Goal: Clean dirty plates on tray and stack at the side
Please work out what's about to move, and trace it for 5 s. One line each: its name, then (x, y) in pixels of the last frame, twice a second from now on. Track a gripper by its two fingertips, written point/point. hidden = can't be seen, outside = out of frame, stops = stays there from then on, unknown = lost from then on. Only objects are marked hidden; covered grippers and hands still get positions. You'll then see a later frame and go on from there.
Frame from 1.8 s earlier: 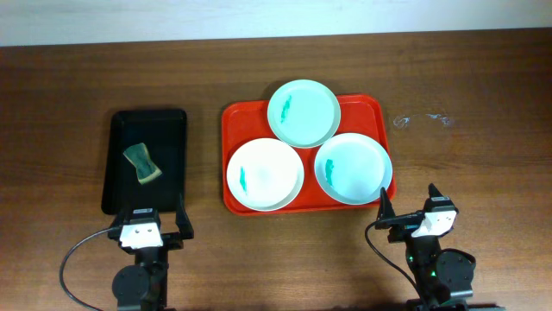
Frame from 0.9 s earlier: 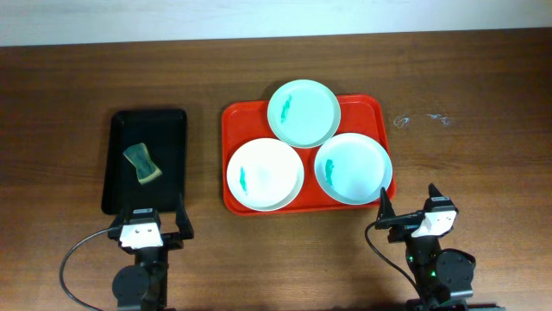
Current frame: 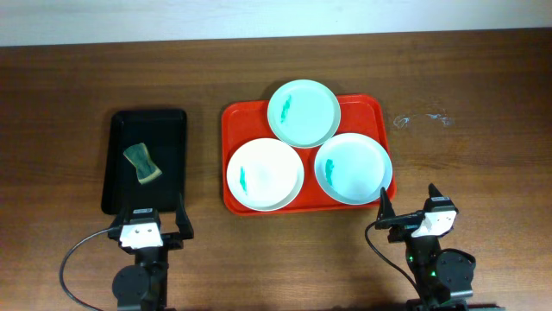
robot's left gripper: (130, 200)/(177, 194) (173, 186)/(219, 213) (80, 155)/(144, 156) (99, 130)/(144, 111) (117, 157)/(146, 139) (130, 163)/(154, 149) (139, 152)/(140, 151) (131, 179)/(152, 168) (124, 181)/(159, 164) (137, 178)/(148, 173) (138, 154)/(141, 152)

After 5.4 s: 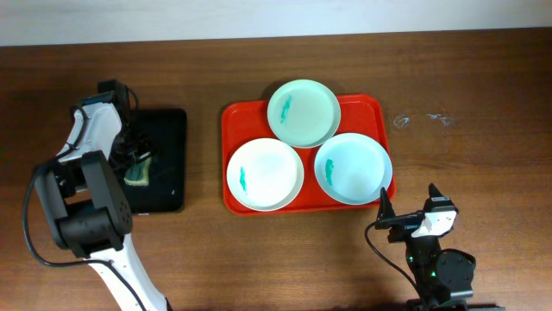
green and yellow sponge: (139, 168) (141, 170) (140, 171) (135, 155) (132, 130) (185, 143) (263, 169) (273, 177) stops
robot's left gripper: (124, 176)/(155, 159) (131, 183)/(153, 172) (142, 165)/(144, 164) (127, 137)/(128, 137) (147, 153)/(148, 153) (180, 114)/(180, 114) (275, 166)/(275, 166) (251, 162)/(288, 154) (141, 139)/(185, 122) (135, 146)/(179, 128) (145, 146)/(188, 127)
robot's right gripper: (383, 189)/(428, 185) (383, 189)/(428, 185) (383, 189)/(428, 185) (383, 189)/(428, 185) (383, 189)/(428, 185) (383, 189)/(428, 185) (383, 189)/(428, 185) (383, 189)/(428, 185) (383, 187)/(428, 183) (410, 215)/(428, 178) (377, 131)/(417, 138)

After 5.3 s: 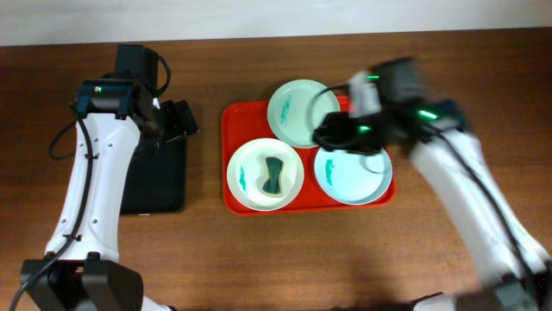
green and yellow sponge: (273, 175) (273, 175) (273, 175) (273, 175) (273, 175) (273, 175) (272, 176) (264, 175) (244, 170) (241, 167) (248, 165)
robot's left gripper: (147, 147)/(189, 128) (147, 146)/(189, 127) (147, 146)/(190, 127) (191, 146)/(208, 142) (252, 172)/(270, 173) (270, 173)/(281, 174) (269, 178)/(278, 177) (272, 177)/(272, 177) (232, 172)/(232, 172) (254, 164)/(254, 164) (228, 176)/(228, 176)
robot's right gripper: (312, 139)/(336, 142) (298, 159)/(309, 158) (294, 164)/(304, 162) (299, 171)/(302, 171) stops

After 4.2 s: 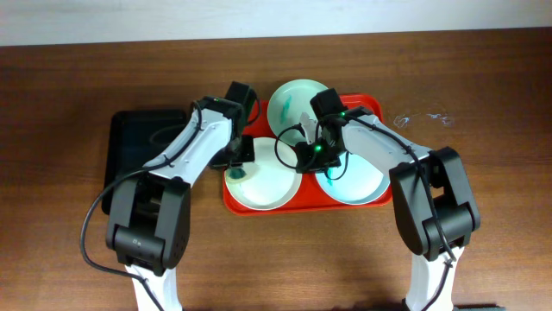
green and yellow sponge: (236, 168) (244, 166) (251, 165) (256, 169) (224, 163) (153, 159) (143, 155) (157, 149) (202, 145) (243, 167) (243, 168)
white plate: (263, 174) (263, 174) (262, 174) (263, 175) (265, 173) (268, 148) (274, 139) (276, 143) (263, 170) (261, 166) (259, 165)
robot's left gripper: (236, 164)/(236, 164) (250, 173)/(250, 173) (226, 169)/(226, 169) (257, 168)/(257, 168) (221, 167)/(221, 167) (137, 149)/(137, 149) (130, 152)/(130, 152) (156, 141)/(156, 141) (196, 141)/(196, 141) (255, 166)/(255, 166) (236, 176)/(236, 176)
robot's right gripper: (298, 171)/(299, 171) (298, 170)/(299, 170) (296, 171)/(297, 171) (299, 170)/(300, 170) (298, 170)/(298, 170) (301, 126)/(301, 126) (279, 108)/(279, 108) (316, 137)/(316, 137) (297, 163)/(297, 163) stops

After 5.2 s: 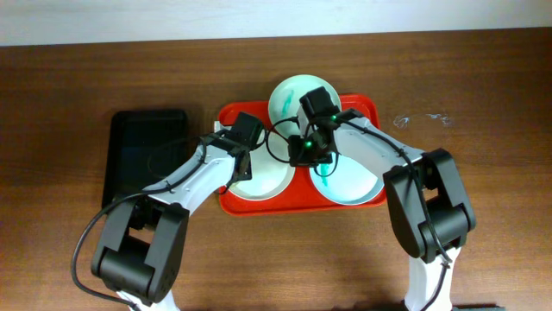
green and yellow sponge: (234, 161) (170, 153) (132, 148) (131, 148) (137, 146) (143, 144) (180, 141) (207, 145) stops
white plate: (257, 165) (259, 136) (268, 112) (276, 134) (347, 131) (430, 114) (427, 122) stops
pale green plate: (304, 108) (304, 108) (304, 108) (304, 108) (304, 108) (304, 108) (304, 108) (304, 108) (304, 108) (284, 127) (269, 143)
robot's left gripper: (222, 170)/(222, 170) (166, 129)/(166, 129) (122, 144)/(122, 144) (124, 142)/(124, 142) (124, 142)/(124, 142) (138, 138)/(138, 138) (173, 131)/(173, 131) (205, 138)/(205, 138) stops
robot's right gripper: (293, 161)/(293, 161) (294, 142)/(294, 142) (279, 95)/(279, 95) (286, 113)/(286, 113) (378, 92)/(378, 92) (462, 132)/(463, 133) (424, 102)/(450, 118) (329, 106)/(357, 106) (326, 112)/(341, 112) (313, 124)/(313, 124) (296, 141)/(302, 141)

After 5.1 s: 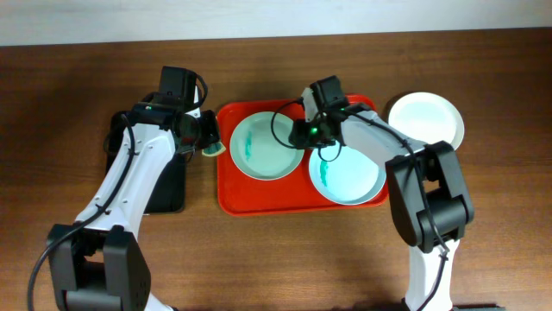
green and yellow sponge: (211, 143) (240, 148) (258, 149) (242, 138) (256, 138) (232, 135) (196, 130) (167, 127) stops
pale green plate: (267, 146) (265, 147) (264, 146) (260, 148) (260, 149) (268, 134) (279, 115) (292, 98) (308, 102) (344, 114) (419, 114)
robot's left gripper: (209, 135)/(209, 135) (239, 142)/(239, 142) (260, 143)/(260, 143) (228, 141)/(228, 141) (262, 134)/(262, 134) (228, 137)/(228, 137) (181, 112)/(181, 112) (162, 119)/(162, 119) stops
robot's right gripper: (290, 140)/(300, 140) (295, 140)/(297, 140) (296, 140)/(296, 140) (293, 141)/(294, 141) (294, 142)/(294, 142) (291, 142)/(291, 142) (307, 117)/(307, 117) (305, 71)/(306, 71) (314, 91)/(314, 91) (398, 98)/(398, 98) (456, 123)/(456, 123)

